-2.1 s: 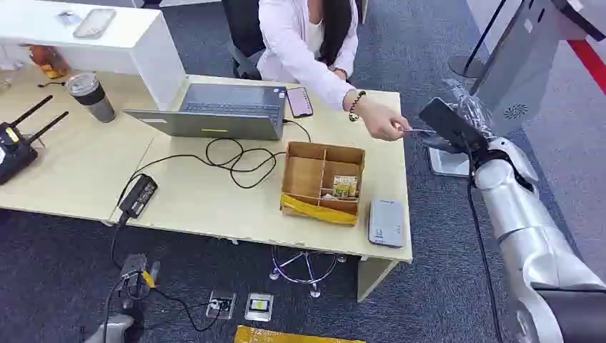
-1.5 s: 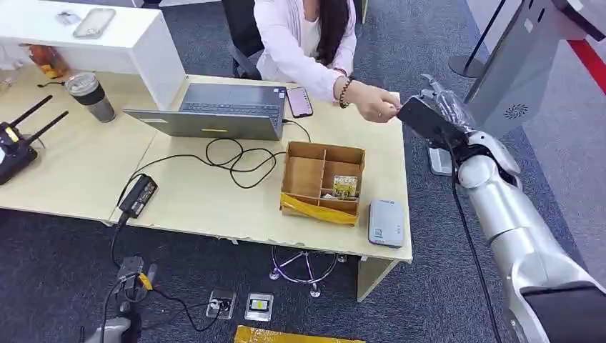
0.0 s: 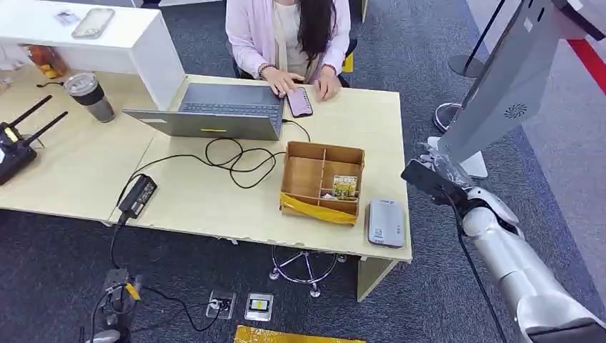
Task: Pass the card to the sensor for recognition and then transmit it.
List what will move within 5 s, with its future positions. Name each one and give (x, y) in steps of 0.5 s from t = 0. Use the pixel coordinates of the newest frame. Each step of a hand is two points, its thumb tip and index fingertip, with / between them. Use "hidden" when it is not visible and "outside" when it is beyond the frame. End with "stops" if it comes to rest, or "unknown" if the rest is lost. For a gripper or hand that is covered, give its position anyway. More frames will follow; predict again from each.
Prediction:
white ID card: hidden hidden hidden hidden (401, 224) (403, 197) (385, 137) (354, 131) (346, 123) (337, 115) (335, 111)
right robot hand: (419, 173)/(419, 161) (410, 188)/(408, 172) (409, 210)/(409, 196) (408, 217)/(408, 203) (407, 223)/(407, 210) (408, 201)/(403, 192) (391, 140)/(385, 133) (360, 134)/(354, 128) (351, 134)/(346, 122) (343, 133)/(339, 116) (336, 148)/(330, 119)
left robot hand: (139, 277)/(124, 270) (132, 282)/(116, 276) (130, 288)/(114, 280) (130, 288)/(114, 281) (130, 289)/(114, 281) (132, 285)/(116, 277) (147, 269)/(132, 261) (163, 257)/(150, 249) (168, 255)/(154, 246) (173, 253)/(159, 243) (169, 257)/(155, 247)
human hand on the left: (303, 78)/(294, 92) (299, 73)/(294, 87) (302, 81)/(288, 99) (300, 81)/(288, 101) (299, 81)/(289, 104) (299, 81)/(289, 105) (307, 85)/(297, 108) (336, 103)/(328, 130) (335, 104)/(328, 121) (334, 106)/(327, 113) (308, 90)/(303, 96)
human hand on the right: (316, 88)/(321, 99) (314, 86)/(320, 99) (308, 89)/(312, 105) (307, 89)/(312, 106) (306, 89)/(312, 108) (306, 89)/(312, 108) (311, 88)/(318, 107) (326, 91)/(333, 106) stops

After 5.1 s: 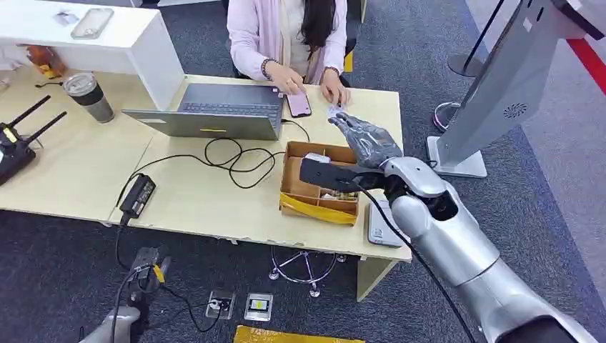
right robot hand: (334, 152)/(329, 119) (312, 165)/(301, 139) (312, 160)/(301, 132) (313, 169)/(302, 140) (321, 170)/(311, 141) (328, 171)/(321, 143) (331, 173)/(324, 145) (331, 176)/(322, 147) (331, 178)/(320, 150) (333, 181)/(321, 151) (335, 185)/(324, 153)
human hand on the left: (303, 86)/(298, 93) (297, 73)/(291, 89) (297, 74)/(292, 88) (294, 73)/(292, 86) (291, 73)/(287, 87) (288, 74)/(282, 87) (287, 73)/(280, 86) (286, 72)/(281, 84) (285, 71)/(281, 81) (280, 73)/(276, 83) (273, 77)/(267, 86)

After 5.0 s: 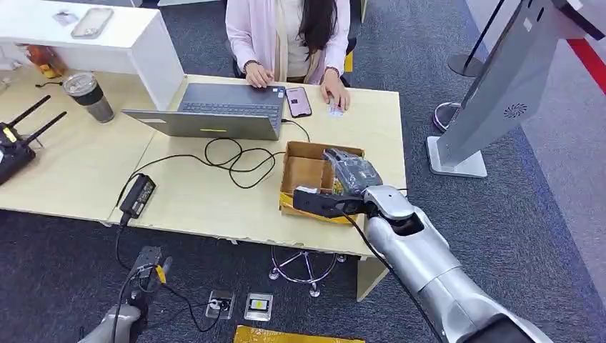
yellow printed card: (345, 187) (345, 187) (345, 187) (345, 187) (345, 187) (345, 187) (346, 187) (347, 183) (351, 161) (354, 134) (356, 107)
right robot hand: (335, 185)/(324, 153) (337, 186)/(325, 157) (336, 186)/(325, 157) (336, 186)/(328, 164) (337, 186)/(328, 160) (340, 187)/(335, 166) (344, 188)/(343, 173) (346, 184)/(346, 170) (352, 166)/(351, 152) (354, 140)/(355, 125) (357, 114)/(359, 97)
left robot hand: (169, 258)/(157, 247) (169, 257)/(157, 246) (169, 257)/(157, 246) (169, 257)/(157, 246) (169, 258)/(156, 247) (169, 258)/(156, 248) (169, 259)/(156, 249) (169, 259)/(157, 248) (171, 258)/(158, 248) (176, 256)/(164, 245) (181, 253)/(169, 242)
human hand on the left: (273, 77)/(267, 86) (288, 78)/(282, 91) (305, 79)/(296, 97) (305, 79)/(294, 98) (304, 80)/(294, 98) (304, 81)/(293, 100) (305, 83)/(292, 103) (305, 85)/(292, 104) (304, 83)/(294, 103) (309, 72)/(301, 90) (313, 60)/(308, 77)

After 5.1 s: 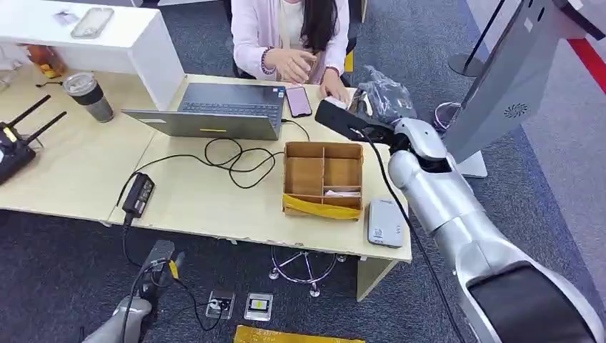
yellow printed card: (357, 101) (344, 94) (331, 86) (323, 82) (336, 92) (348, 101) (356, 108) (360, 112) stops
smartphone with pink screen: (298, 101) (298, 101) (298, 101) (298, 101) (298, 101) (298, 101) (298, 101) (298, 101) (298, 101) (296, 88) (293, 75)
left robot hand: (182, 253)/(170, 242) (182, 254)/(171, 243) (182, 255)/(171, 244) (180, 256)/(168, 245) (166, 259)/(153, 249) (151, 261)/(137, 253) (141, 262)/(127, 256) (140, 262)/(126, 255) (140, 273)/(125, 266) (137, 275)/(122, 268) (134, 277)/(118, 270)
human hand on the left: (314, 58)/(310, 75) (317, 63)/(312, 80) (320, 69)/(315, 84) (318, 74)/(312, 88) (295, 77)/(288, 90) (272, 80)/(264, 92) (259, 82)/(252, 94) (255, 82)/(242, 94) (255, 82)/(241, 95) (269, 71)/(257, 87) (282, 60)/(273, 79)
human hand on the right: (325, 96)/(335, 105) (325, 95)/(335, 104) (326, 94)/(335, 104) (328, 93)/(337, 103) (337, 95)/(347, 102) (345, 97)/(357, 101) (346, 100)/(363, 103) (347, 104)/(363, 112) (347, 103)/(363, 112) (328, 85)/(340, 98) (309, 67)/(318, 84)

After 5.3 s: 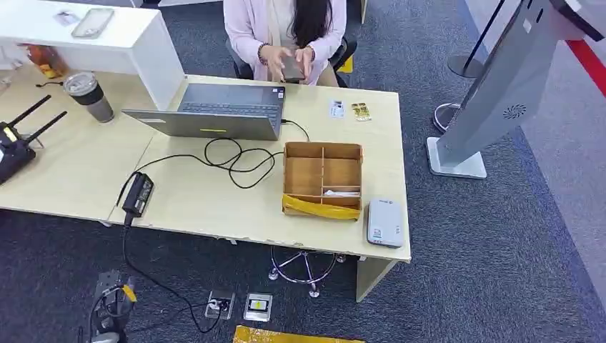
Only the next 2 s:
smartphone with pink screen: (292, 67) (289, 73) (286, 79) hidden hidden
human hand on the left: (291, 53)/(283, 75) (284, 62)/(280, 78) (277, 71)/(277, 81) (274, 75)/(275, 83) (274, 76)/(275, 83)
human hand on the right: (298, 56)/(304, 76) (295, 62)/(299, 79) (292, 68)/(294, 81) (291, 71)/(292, 83) (292, 73)/(292, 83)

